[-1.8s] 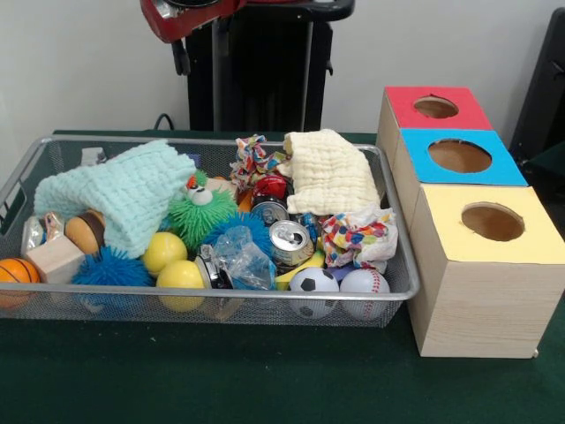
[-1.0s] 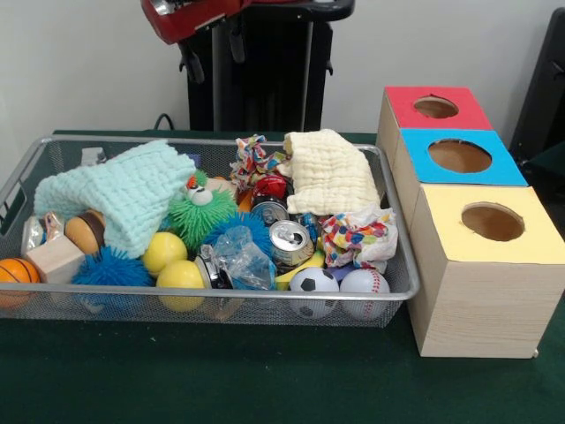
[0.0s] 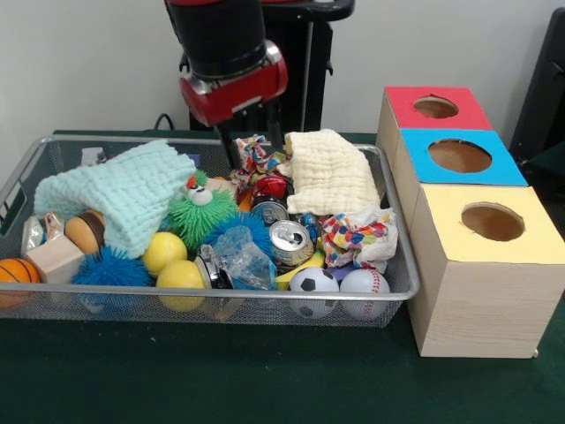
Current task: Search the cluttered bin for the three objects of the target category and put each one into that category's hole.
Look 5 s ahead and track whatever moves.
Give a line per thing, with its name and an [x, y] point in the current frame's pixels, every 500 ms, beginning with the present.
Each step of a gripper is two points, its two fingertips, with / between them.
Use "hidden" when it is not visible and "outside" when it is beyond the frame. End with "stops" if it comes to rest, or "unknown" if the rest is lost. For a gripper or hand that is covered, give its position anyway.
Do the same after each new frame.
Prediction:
cream cloth: [329, 172] [329, 172] [329, 172] [329, 172] [331, 173] [339, 176] [343, 177] stops
gripper: [267, 148]/[237, 164] [300, 171]/[274, 188] [315, 160]/[291, 177] [325, 163]/[302, 180] [334, 179]/[312, 196] [336, 187]/[336, 187] [343, 187]/[343, 187] [345, 185]/[340, 189] [353, 179]/[332, 196] [352, 179]/[332, 196] [342, 188]/[342, 188]

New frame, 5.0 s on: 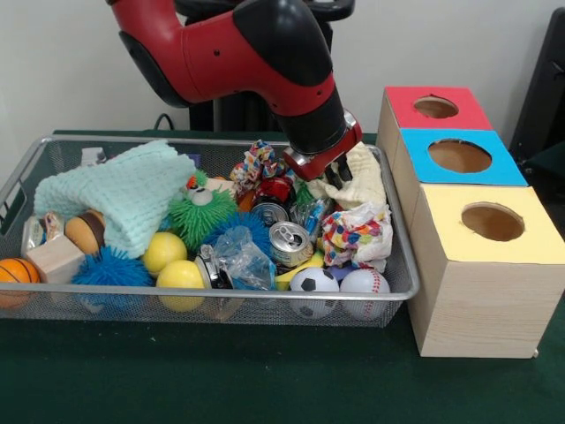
cream cloth: [344, 176] [343, 174] [295, 133] [252, 98] [215, 97] [178, 112] [151, 141] [139, 216] stops
small crumpled polka-dot paper: [259, 165] [259, 165] [244, 163] [233, 162] stops
gripper: [342, 188]/[342, 188] [342, 188]/[342, 188] [314, 160]/[314, 160] [256, 83]/[256, 83] [226, 65]/[226, 65] [187, 84]/[187, 84] [154, 111]/[154, 111] [161, 125]/[129, 135] [181, 133]/[150, 145] [226, 157]/[197, 171] [264, 187]/[235, 202]

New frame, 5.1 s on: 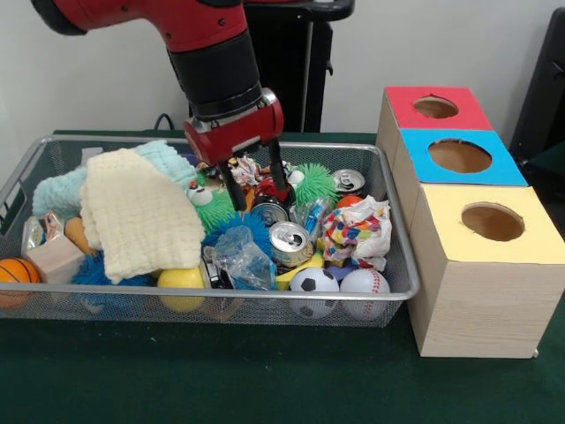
gripper: [274, 193]/[246, 208] [311, 194]/[286, 212] [353, 186]/[330, 207] [371, 191]/[348, 212] [376, 192]/[356, 212] [364, 193]/[345, 211] [348, 199]/[327, 216] [349, 213]/[326, 228] [342, 218]/[318, 234] [348, 221]/[327, 239] [341, 231]/[331, 239]

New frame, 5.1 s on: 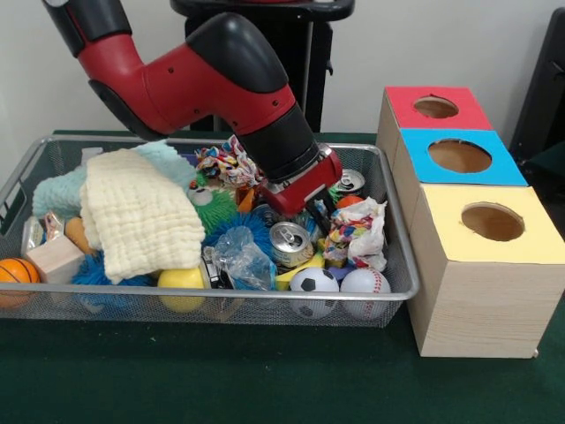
large crumpled polka-dot paper: [357, 233] [365, 232] [348, 219] [308, 171] [293, 152] [303, 132] [303, 122] [307, 133] [308, 147] [301, 154] [299, 160]
gripper: [337, 236]/[337, 236] [348, 235]/[348, 235] [332, 217]/[332, 217] [293, 167]/[293, 167] [271, 141]/[271, 141] [277, 125]/[277, 125] [275, 111]/[275, 111] [279, 123]/[279, 123] [280, 133]/[280, 133] [272, 140]/[272, 140] [273, 149]/[269, 154]

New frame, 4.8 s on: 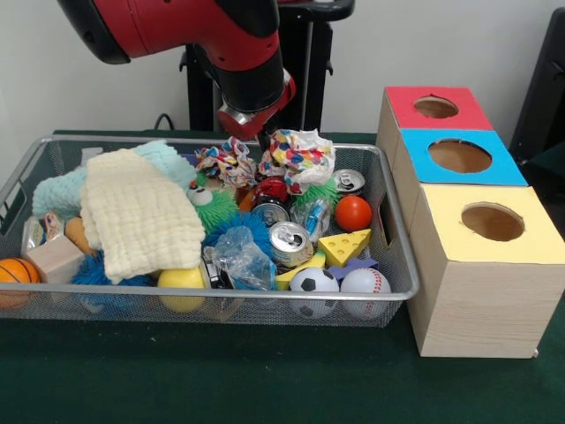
large crumpled polka-dot paper: [298, 160] [299, 159] [298, 159] [290, 158] stops
gripper: [270, 148]/[270, 148] [281, 144]/[263, 163] [282, 145]/[264, 164] [267, 141]/[248, 159] [224, 122]/[200, 138] [184, 130]/[157, 144] [142, 136]/[111, 148] [109, 153]/[76, 163] [116, 182]/[84, 194] [123, 194]/[92, 207] [102, 178]/[72, 190]

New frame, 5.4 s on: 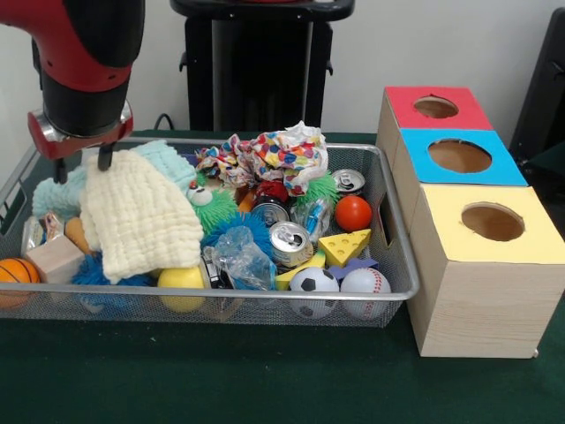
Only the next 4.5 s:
cream cloth: [139, 216] [137, 213] [135, 212] [132, 209] [127, 206] [133, 200] [147, 183] [188, 191] [246, 206] [292, 204]
mint blue cloth: [119, 193] [118, 193] [117, 193] [115, 192] [112, 189] [115, 184] [121, 167] [163, 176] [227, 197] [286, 196]
crumpled clear plastic: [244, 261] [244, 261] [244, 261] [244, 261] [244, 261] [244, 261] [244, 261] [248, 264] [262, 270] [279, 276]
gripper: [93, 172]/[62, 183] [97, 180]/[68, 192] [104, 184]/[76, 197] [101, 189]/[85, 197] [89, 192]/[89, 192] [95, 184]/[95, 184] [121, 126]/[121, 126] [177, 136]/[177, 136] [253, 163]/[253, 163] [304, 151]/[304, 151]

